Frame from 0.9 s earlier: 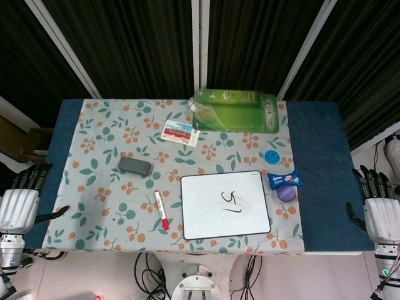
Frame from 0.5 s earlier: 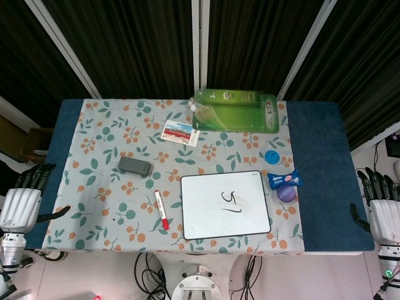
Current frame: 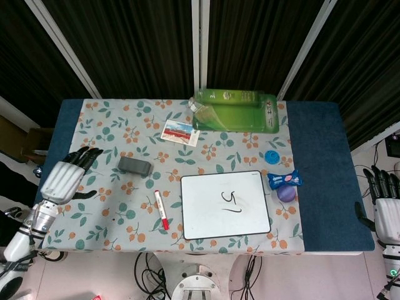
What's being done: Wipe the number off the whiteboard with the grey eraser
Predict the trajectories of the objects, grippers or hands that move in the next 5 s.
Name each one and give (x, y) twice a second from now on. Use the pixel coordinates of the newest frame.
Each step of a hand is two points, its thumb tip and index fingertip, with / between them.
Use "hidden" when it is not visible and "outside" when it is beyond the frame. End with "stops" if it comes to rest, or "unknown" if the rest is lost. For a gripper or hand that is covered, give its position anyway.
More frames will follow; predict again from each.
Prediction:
grey whiteboard eraser: (134, 166) (134, 166) (134, 166) (134, 166) (136, 164) (156, 180) (185, 203) (204, 213) (212, 214) (218, 216) (223, 214)
left robot hand: (97, 192)/(103, 150) (124, 182)/(141, 148) (132, 180)/(146, 152) (134, 177)/(145, 155) (135, 174)/(144, 155) (154, 189)/(164, 170) (181, 212)/(193, 193) (200, 222)/(212, 204) (208, 222)/(220, 205) (214, 224)/(227, 207) (220, 222)/(233, 205)
right robot hand: (357, 202)/(364, 169) (364, 206)/(373, 172) (363, 206)/(371, 172) (362, 205)/(370, 172) (362, 205)/(370, 172) (364, 202)/(372, 169) (368, 197)/(377, 164) (375, 194)/(384, 162) (390, 198)/(396, 166) (397, 203)/(399, 170) outside

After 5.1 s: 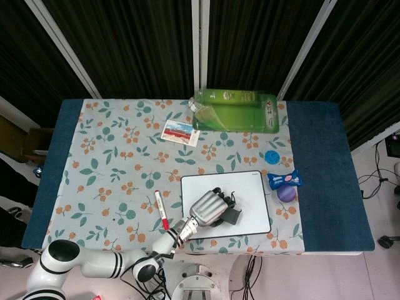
grey whiteboard eraser: (224, 214) (227, 208) (226, 196) (226, 190) (232, 200) (235, 212) (228, 202) (201, 169) (151, 151) (126, 166) (130, 171)
left robot hand: (221, 222)/(234, 204) (224, 215)/(236, 198) (224, 204)/(236, 187) (224, 198)/(235, 181) (230, 208)/(241, 191) (233, 220)/(245, 203) (226, 210)/(238, 192) (202, 178)/(209, 159) (153, 160)/(156, 141) (128, 176)/(131, 157) (132, 183)/(136, 157)

